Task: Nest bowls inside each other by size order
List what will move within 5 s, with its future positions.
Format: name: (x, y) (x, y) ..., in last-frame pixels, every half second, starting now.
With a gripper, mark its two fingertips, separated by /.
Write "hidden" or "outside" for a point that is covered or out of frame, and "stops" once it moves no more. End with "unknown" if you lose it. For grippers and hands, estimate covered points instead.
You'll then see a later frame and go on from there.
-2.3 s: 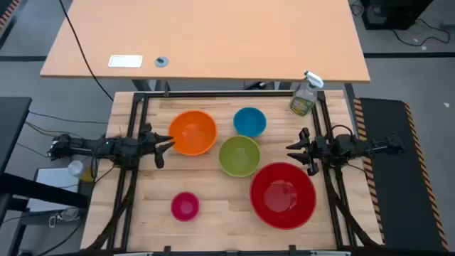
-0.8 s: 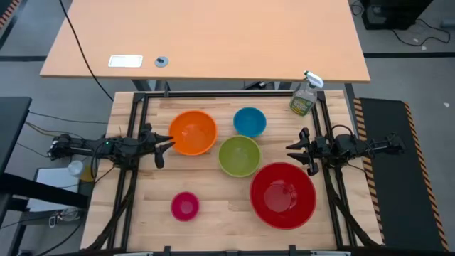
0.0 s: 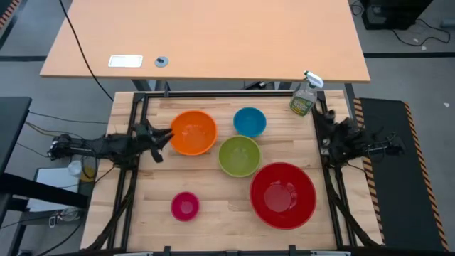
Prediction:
orange bowl: (193, 132) (193, 132) (193, 132) (193, 132) (193, 132) (193, 132) (193, 133) (194, 134) (195, 134) (198, 134) (206, 129)
robot's left gripper: (173, 130)/(174, 134) (160, 116)/(160, 119) (156, 108)/(156, 110) (165, 114)/(171, 115) (160, 116)/(169, 117) (159, 123)/(168, 123) (166, 127)/(175, 127) (172, 132)/(178, 133) (175, 132)/(179, 133) (176, 133)/(177, 133) (182, 129)/(182, 129)
robot's right gripper: (315, 114)/(315, 109) (326, 101)/(325, 97) (277, 88)/(279, 87) (232, 105)/(235, 102) (218, 116)/(225, 108) (212, 120)/(218, 113) (212, 124)/(217, 117) (211, 128)/(214, 123) (210, 128)/(214, 124) (213, 125)/(214, 123) (215, 120)/(216, 118)

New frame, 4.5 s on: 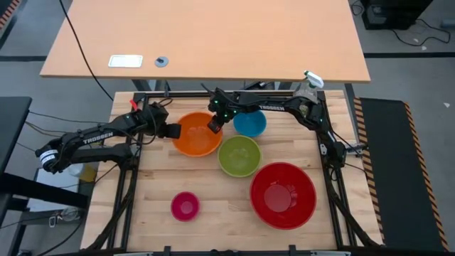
orange bowl: (198, 134) (206, 129) (214, 124) (225, 123) (245, 143) (266, 163) (282, 181) (282, 193) (283, 200) stops
robot's left gripper: (176, 133)/(177, 133) (182, 129)/(182, 129) (185, 121)/(186, 121) (203, 118)/(204, 118) (224, 130)/(226, 130) (248, 147)/(249, 148) (258, 171)/(259, 173) (260, 183)/(261, 184) (263, 182)/(264, 184) (260, 183)/(263, 189) (260, 182)/(263, 189)
robot's right gripper: (213, 125)/(214, 123) (215, 120)/(216, 118) (221, 115)/(223, 113) (241, 111)/(243, 108) (267, 127)/(269, 124) (292, 148)/(295, 145) (302, 171)/(304, 169) (302, 189)/(304, 184) (301, 191)/(303, 187) (300, 192)/(303, 187) (304, 195)/(310, 186)

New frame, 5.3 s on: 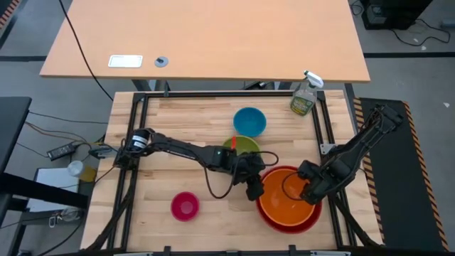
green bowl: (240, 156) (240, 156) (240, 156) (240, 156) (239, 157) (237, 158) (241, 161) (248, 157) (263, 164) (276, 181) (282, 193)
robot's left gripper: (261, 177)/(264, 185) (248, 165)/(250, 173) (229, 156)/(231, 162) (216, 149)/(223, 152) (217, 154)/(224, 156) (219, 156)/(222, 157) (227, 154)/(228, 154) (233, 145)/(234, 145) (248, 149)/(249, 149) (266, 164)/(266, 165) (272, 177)/(272, 177)
robot's right gripper: (309, 189)/(315, 181) (297, 181)/(303, 172) (273, 158)/(279, 151) (261, 148)/(267, 141) (257, 154)/(262, 149) (253, 157)/(258, 152) (255, 154)/(260, 150) (268, 146)/(272, 143) (285, 154)/(287, 150) (301, 170)/(302, 165) (306, 189)/(308, 182)

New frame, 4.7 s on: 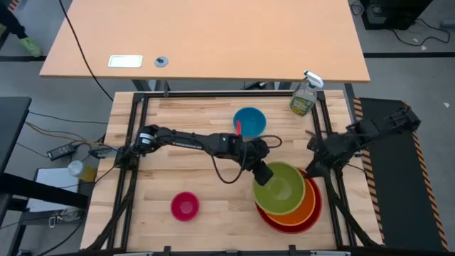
green bowl: (279, 188) (284, 196) (285, 198) (285, 200) (285, 201) (287, 200) (290, 199) stops
robot's left gripper: (267, 171)/(267, 172) (272, 178)/(273, 178) (275, 178)/(275, 179) (275, 179)/(277, 183) (273, 175)/(275, 182) (254, 177)/(254, 186) (235, 173)/(237, 181) (240, 165)/(242, 172) (241, 145)/(243, 151) (228, 122)/(233, 126) (225, 118)/(232, 120)
robot's right gripper: (305, 179)/(306, 172) (308, 193)/(312, 186) (316, 194)/(321, 188) (315, 193)/(320, 187) (308, 195)/(311, 187) (297, 205)/(299, 195) (293, 205)/(294, 194) (290, 205)/(291, 194) (276, 167)/(280, 158) (268, 130)/(274, 124) (267, 124)/(274, 121)

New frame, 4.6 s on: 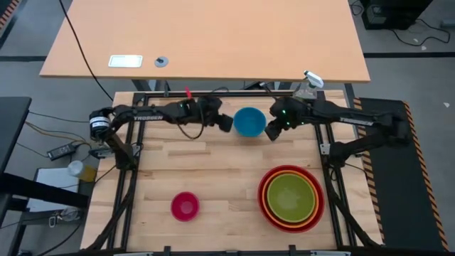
blue bowl: (250, 122) (250, 123) (250, 123) (251, 124) (253, 131) (260, 139) (271, 157) (285, 178) (294, 194) (291, 199) (291, 201)
robot's left gripper: (225, 118)/(231, 121) (225, 118)/(232, 120) (231, 122)/(237, 124) (235, 122)/(241, 125) (241, 130)/(246, 133) (243, 130)/(247, 134) (252, 147)/(254, 153) (255, 166)/(257, 173) (254, 166)/(256, 173) (253, 167)/(256, 174) (252, 169)/(254, 177)
robot's right gripper: (266, 129)/(272, 123) (265, 124)/(272, 121) (260, 125)/(267, 123) (262, 123)/(265, 122) (262, 125)/(263, 124) (266, 128)/(267, 127) (275, 146)/(276, 145) (287, 170)/(287, 169) (294, 179)/(294, 177) (290, 184)/(290, 182) (290, 187)/(291, 183)

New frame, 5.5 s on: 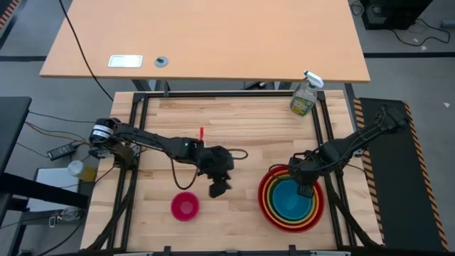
small pink bowl: (185, 206) (185, 206) (185, 206) (184, 206) (194, 204) (218, 197) (249, 191) (275, 189) (291, 191) (288, 204) (286, 204)
robot's left gripper: (231, 180)/(231, 188) (190, 189)/(187, 197) (188, 189)/(186, 197) (188, 192)/(187, 196) (188, 194)/(188, 195) (213, 188)/(213, 189) (252, 177)/(252, 178) (276, 177)/(276, 178) (288, 178)/(288, 178) (286, 192)/(287, 193) (281, 190)/(281, 191)
robot's right gripper: (300, 185)/(302, 179) (295, 177)/(297, 170) (294, 176)/(297, 169) (293, 174)/(295, 168) (293, 174)/(296, 168) (293, 174)/(296, 168) (297, 164)/(299, 157) (304, 147)/(307, 142) (310, 145)/(312, 140) (308, 144)/(311, 138) (309, 178)/(312, 173)

